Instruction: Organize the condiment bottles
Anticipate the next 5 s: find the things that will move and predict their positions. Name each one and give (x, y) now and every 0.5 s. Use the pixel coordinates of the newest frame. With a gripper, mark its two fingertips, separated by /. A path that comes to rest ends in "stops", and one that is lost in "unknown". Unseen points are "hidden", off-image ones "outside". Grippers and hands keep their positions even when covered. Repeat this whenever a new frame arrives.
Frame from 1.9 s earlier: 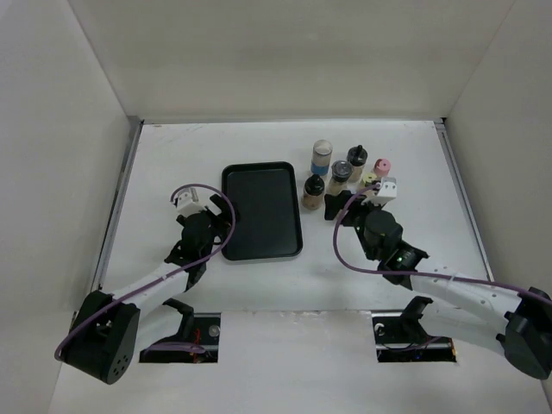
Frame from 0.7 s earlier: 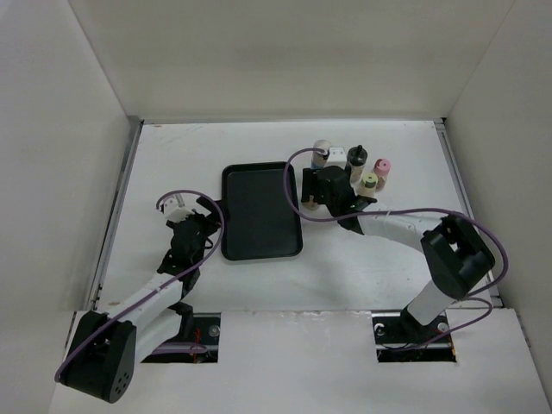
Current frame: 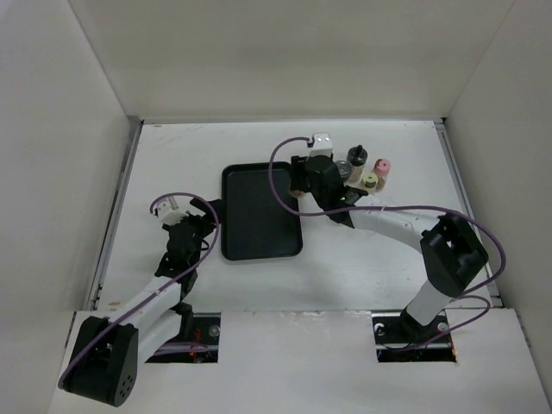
black-capped brown spice bottle: (298, 181) (242, 179) (238, 177) stops
short white-lidded jar: hidden (342, 209) (342, 209) (342, 209) (342, 209) (333, 205) (299, 193) (262, 179) (259, 175) stops
robot's left gripper: (198, 214)/(218, 200) (188, 218)/(206, 201) (190, 219)/(208, 202) (193, 220)/(211, 204) (198, 222)/(216, 206) stops
robot's right gripper: (292, 173)/(311, 170) (235, 172)/(253, 167) (228, 174)/(253, 167) (318, 168)/(335, 169) (333, 198)/(360, 201) (335, 198)/(355, 200) (279, 176)/(299, 175) (253, 171)/(271, 169) (263, 157)/(277, 156) (313, 127)/(341, 130) (312, 147)/(331, 147)

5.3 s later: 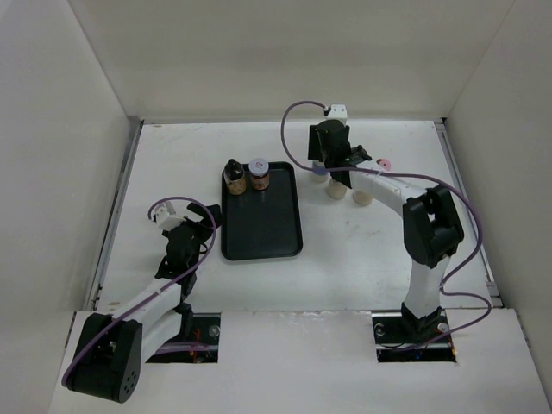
tall blue-labelled shaker: (321, 160) (286, 161) (282, 167) stops
grey-topped grinder bottle: (339, 179) hidden (339, 179) (339, 179) (339, 179) (329, 180) (306, 183) (246, 192) (241, 196) stops
robot's right gripper: (314, 146)/(332, 146) (280, 145)/(299, 143) (271, 156)/(292, 153) (297, 152)/(308, 151) (330, 168)/(359, 172) (331, 168)/(350, 170) (297, 171)/(318, 169) (232, 185)/(251, 179) (227, 192)/(253, 183) (345, 163)/(367, 168) (358, 178)/(380, 184)

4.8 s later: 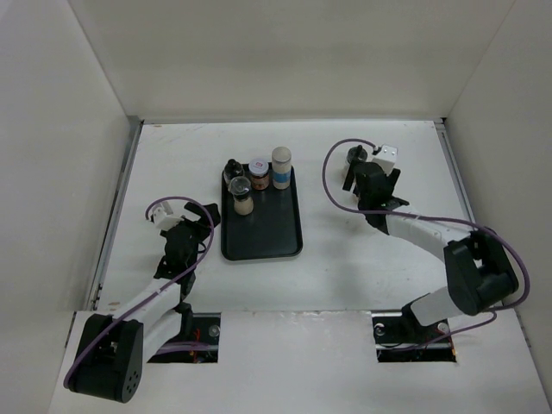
yellow-capped bottle: (366, 189) (366, 189) (289, 185) (269, 195) stops
pink-capped bottle: hidden hidden (379, 175) (379, 175) (379, 175) (379, 175) (379, 175) hidden (256, 216) (248, 227) (248, 227)
robot's right gripper: (354, 176)/(379, 183) (362, 176)/(377, 180) (293, 173)/(308, 172) (259, 186)/(279, 183) (315, 164)/(325, 165) (379, 159)/(402, 169) (371, 162)/(389, 169) (372, 171)/(387, 176) (282, 201)/(298, 198) (239, 225)/(253, 218) (279, 190)/(292, 187)

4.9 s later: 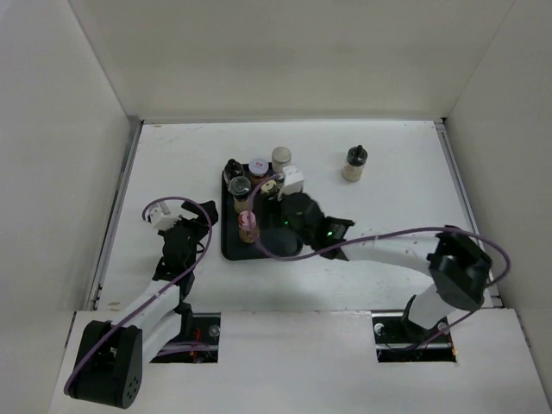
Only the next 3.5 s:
black-capped pale spice bottle: (354, 163) (354, 163) (353, 164) (345, 177) (283, 209) (279, 220) stops
robot's left gripper: (193, 218)/(211, 201) (194, 219)/(212, 203) (194, 220)/(212, 203) (194, 220)/(212, 203) (194, 222)/(212, 205) (188, 227)/(206, 208) (182, 224)/(200, 205) (184, 225)/(205, 205)
robot's right gripper: (258, 206)/(278, 199) (346, 164)/(372, 170) (344, 149)/(368, 154) (346, 164)/(365, 167) (272, 206)/(291, 201) (264, 213)/(290, 204) (315, 188)/(343, 191) (329, 195)/(356, 201)

